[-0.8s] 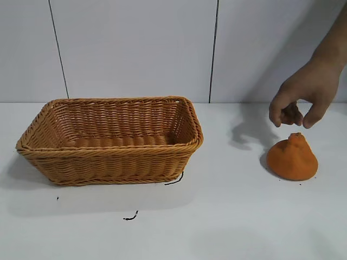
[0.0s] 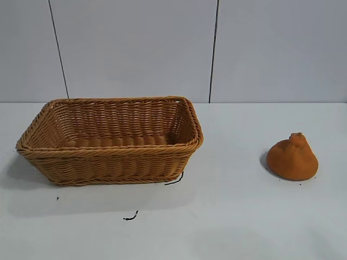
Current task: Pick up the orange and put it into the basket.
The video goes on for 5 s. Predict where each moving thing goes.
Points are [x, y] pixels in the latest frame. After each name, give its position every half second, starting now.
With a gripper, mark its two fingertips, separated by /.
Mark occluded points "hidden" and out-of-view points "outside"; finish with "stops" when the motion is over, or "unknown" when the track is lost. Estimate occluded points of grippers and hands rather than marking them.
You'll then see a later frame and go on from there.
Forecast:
orange with knobby top: [292, 158] [292, 158] [292, 158] [292, 157] [293, 156] [292, 141] [286, 72] [219, 42] [140, 86] [120, 129] [123, 139]
black robot gripper: outside outside outside [298, 111]/[340, 109] [291, 139]/[323, 133] [286, 146]/[309, 137] [282, 77]/[304, 66] [214, 50]/[236, 39] [137, 92]/[156, 82] [106, 130]/[138, 121] [103, 101]/[150, 95]

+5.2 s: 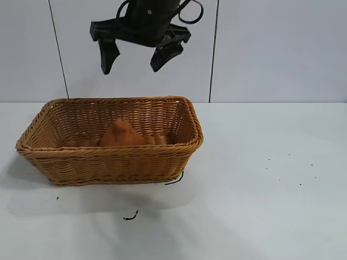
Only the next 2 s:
black robot gripper: [106, 74]/[155, 71] [200, 68]/[245, 65] [280, 69]/[329, 68] [301, 86]/[345, 85] outside

